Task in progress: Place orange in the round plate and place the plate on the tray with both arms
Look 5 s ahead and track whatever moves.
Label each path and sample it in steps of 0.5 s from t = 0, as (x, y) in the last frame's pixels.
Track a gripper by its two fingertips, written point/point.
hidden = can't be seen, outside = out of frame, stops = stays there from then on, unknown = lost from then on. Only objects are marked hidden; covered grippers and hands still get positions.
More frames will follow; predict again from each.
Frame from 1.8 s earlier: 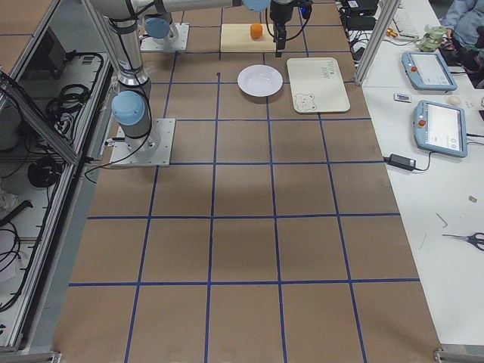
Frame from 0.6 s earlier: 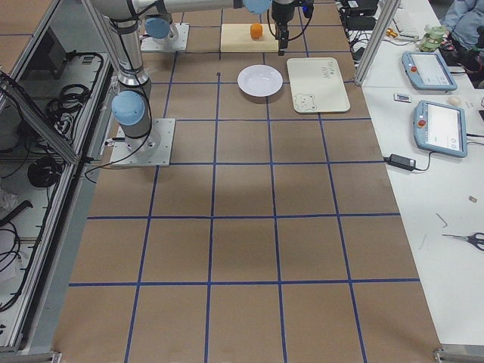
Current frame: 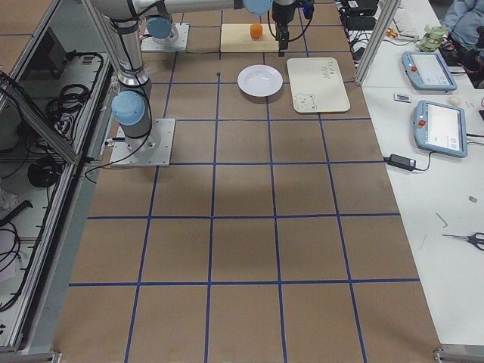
orange: (256, 31) (256, 31) (256, 31) (256, 31) (256, 31) (256, 31) (257, 31) (261, 29) (265, 27) (266, 36) (265, 51)
left gripper: outside outside outside outside outside outside (259, 33)/(258, 27) (263, 31)/(262, 25) (266, 29)/(266, 23) (267, 38)/(267, 31) (267, 52)/(266, 46)
right gripper: (281, 57)/(281, 48) (281, 58)/(281, 49) (281, 59)/(281, 50) (281, 60)/(281, 51) (281, 61)/(280, 52) (280, 63)/(279, 54) (279, 64)/(278, 55) stops

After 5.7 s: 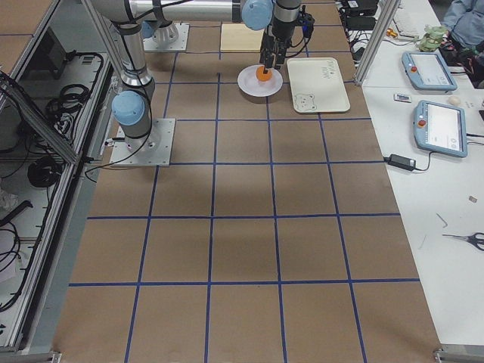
white round plate: (260, 80) (260, 80) (260, 80) (260, 80) (260, 80) (260, 80) (259, 79) (258, 78) (261, 76) (272, 74) (292, 76)
left gripper: (265, 74)/(265, 67) (272, 49)/(272, 43) (279, 24)/(279, 18) (283, 11)/(283, 5) outside outside outside outside outside outside outside
right gripper: (278, 70)/(277, 61) (276, 82)/(275, 73) (275, 95)/(274, 86) (271, 103)/(270, 94) (265, 104)/(265, 95) (262, 103)/(262, 95) (261, 100)/(261, 93) (260, 97)/(260, 92) (263, 94)/(263, 90) (274, 93)/(274, 88) (293, 95)/(293, 90)

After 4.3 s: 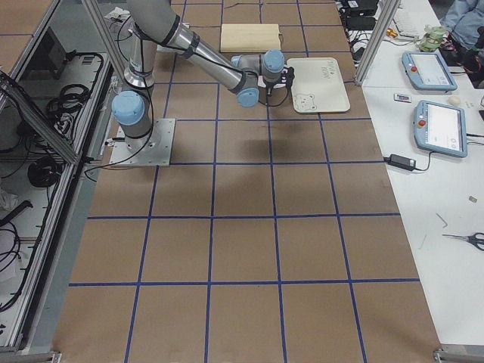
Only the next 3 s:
white round plate: (266, 73) (286, 75) (305, 77) (316, 78) stops
right gripper: (268, 92)/(268, 88) (287, 94)/(287, 90) (305, 96)/(305, 91) (314, 97)/(314, 91) (313, 97)/(313, 89) (298, 81)/(299, 72) (281, 61)/(280, 52)

